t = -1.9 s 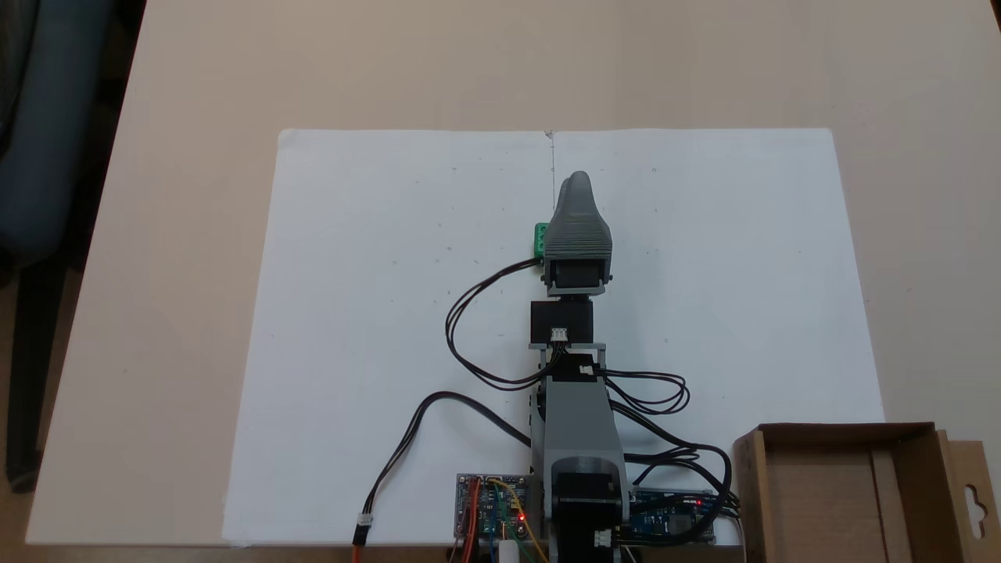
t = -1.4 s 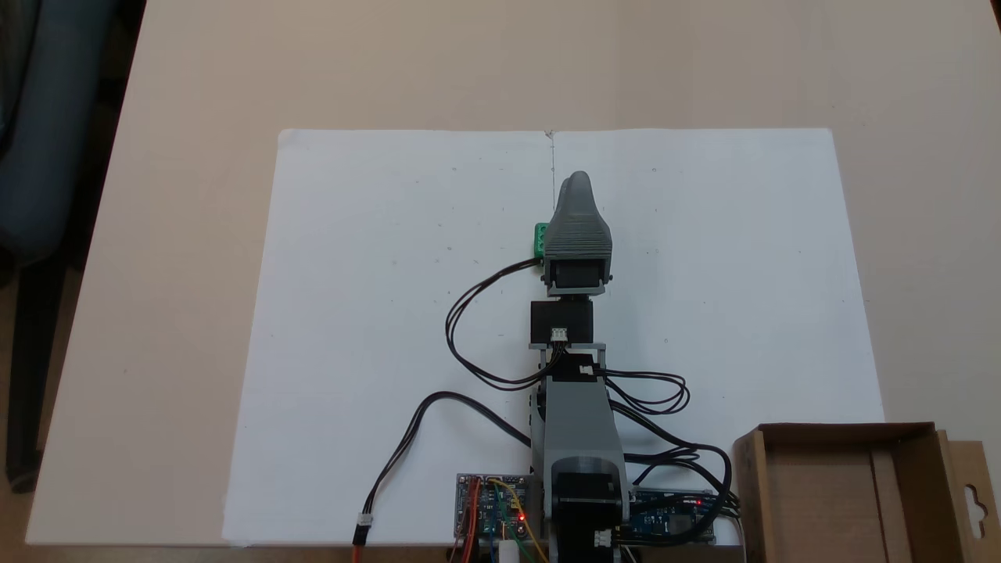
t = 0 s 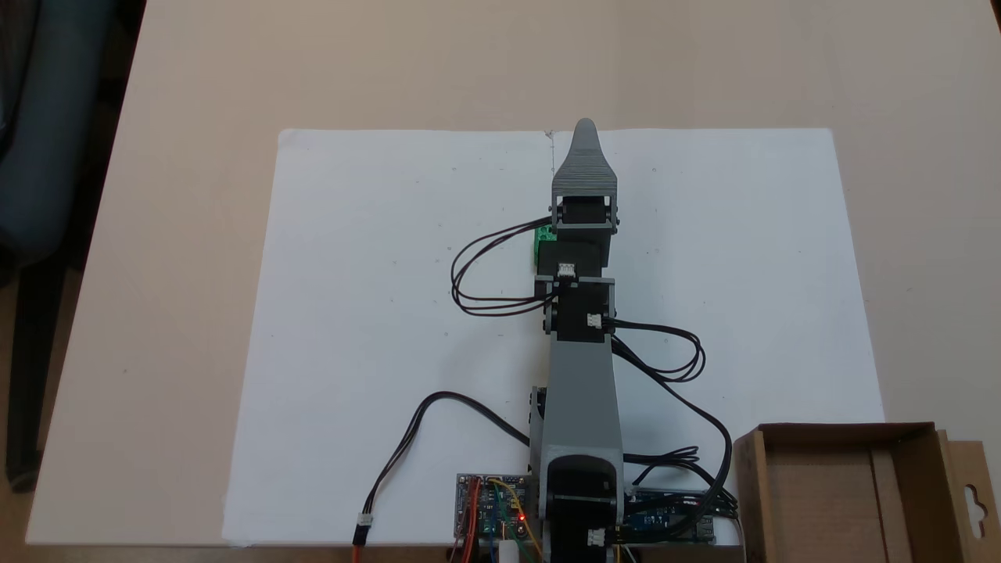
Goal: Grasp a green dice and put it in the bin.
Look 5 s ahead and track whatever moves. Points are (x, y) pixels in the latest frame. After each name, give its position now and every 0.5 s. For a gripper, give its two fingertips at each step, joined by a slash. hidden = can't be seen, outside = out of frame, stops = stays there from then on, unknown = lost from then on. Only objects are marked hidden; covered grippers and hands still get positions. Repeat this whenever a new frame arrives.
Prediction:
gripper: (586, 100)/(582, 131) (590, 85)/(586, 124) (598, 64)/(593, 121) (600, 120)/(591, 185) (584, 147)/(574, 214) (577, 144)/(566, 209) (562, 129)/(554, 190) (561, 130)/(553, 190) (565, 132)/(556, 190) (564, 144)/(555, 200) (560, 160)/(552, 214)

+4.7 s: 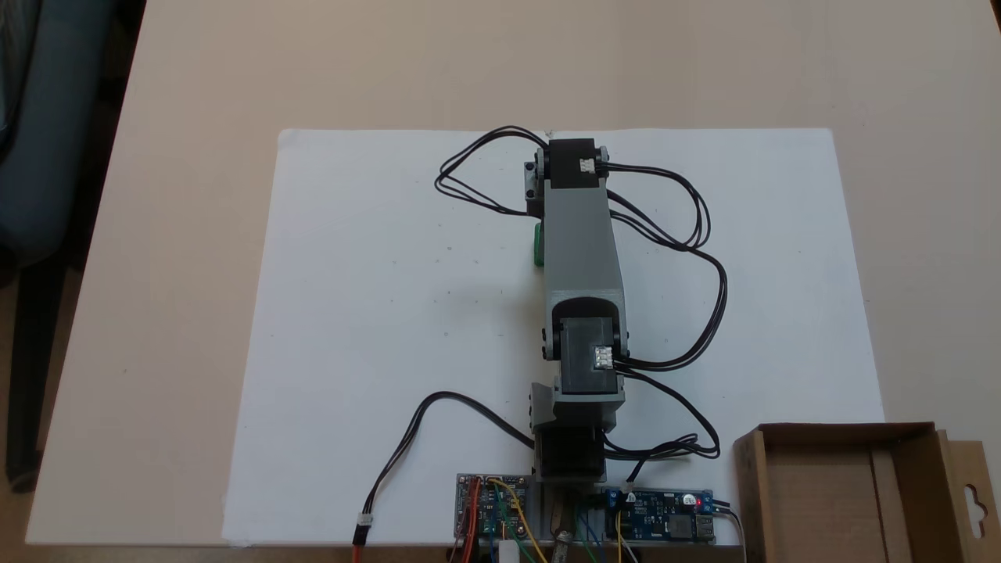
gripper: (563, 150)/(555, 206) (555, 164)/(548, 217) (552, 174)/(546, 225) (551, 171)/(545, 221) (551, 179)/(545, 228) (551, 181)/(546, 223) (549, 197)/(546, 222) (555, 170)/(551, 197) (678, 104)/(664, 133) (946, 337)/(912, 355) (970, 485)/(931, 494)

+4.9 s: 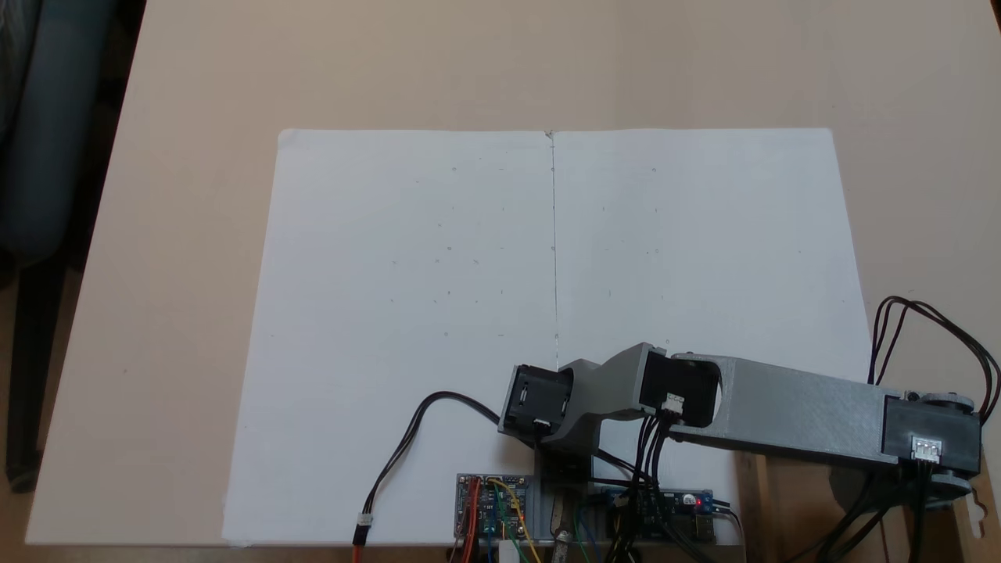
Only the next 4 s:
green dice: hidden (840, 518) (819, 518) stops
gripper: (971, 485)/(932, 494) (984, 468)/(916, 484) outside/(956, 347) (788, 31)/(746, 95) (624, 40)/(609, 101) (589, 118)/(579, 167) (569, 205)/(564, 245) (576, 184)/(570, 215) (584, 177)/(578, 195)

